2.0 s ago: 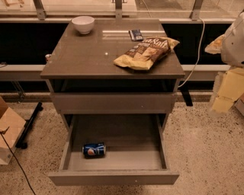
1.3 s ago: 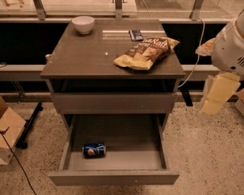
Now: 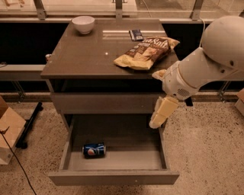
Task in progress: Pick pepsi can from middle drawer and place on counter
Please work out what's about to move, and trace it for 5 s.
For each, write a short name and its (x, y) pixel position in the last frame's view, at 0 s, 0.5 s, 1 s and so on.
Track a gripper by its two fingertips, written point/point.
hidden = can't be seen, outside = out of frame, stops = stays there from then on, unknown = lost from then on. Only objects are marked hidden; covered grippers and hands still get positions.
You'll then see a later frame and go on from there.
robot gripper with yellow fingers: (153, 126)/(153, 75) (142, 130)/(143, 81) (132, 134)/(133, 90) (126, 138)/(128, 97) (122, 139)/(127, 101) (119, 142)/(123, 104) (112, 146)/(116, 110) (108, 149)/(111, 114) (103, 153)/(107, 120) (98, 158)/(101, 127) (94, 161)/(98, 133)

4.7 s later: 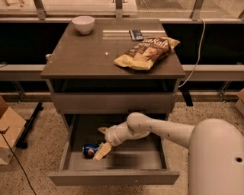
blue pepsi can: (94, 150) (94, 150) (93, 149) (92, 151) (90, 155) (90, 153) (91, 151) (95, 145) (102, 138) (109, 126) (116, 106)
robot gripper with yellow fingers: (96, 159)/(99, 129) (93, 162)/(98, 134) (93, 164)/(98, 139) (93, 164)/(98, 143) (93, 160)/(96, 149) (94, 157)/(97, 146) (95, 155)/(98, 144) (100, 149)/(101, 137) (107, 141)/(108, 129) (114, 129)/(114, 116) (120, 110)/(119, 95)

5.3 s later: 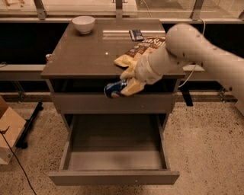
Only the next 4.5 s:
blue pepsi can: (118, 88) (115, 61) (112, 45) (112, 46) (109, 42) (104, 38) (99, 36) (96, 38) (96, 41) (96, 46)
robot gripper with yellow fingers: (122, 93)/(121, 78) (120, 64)/(117, 47) (117, 45)/(113, 27) (117, 47)/(113, 29) (112, 44)/(109, 28) (105, 40)/(103, 25) (99, 38)/(98, 24) (95, 39)/(95, 26) (93, 42)/(94, 26) (91, 46)/(94, 26)

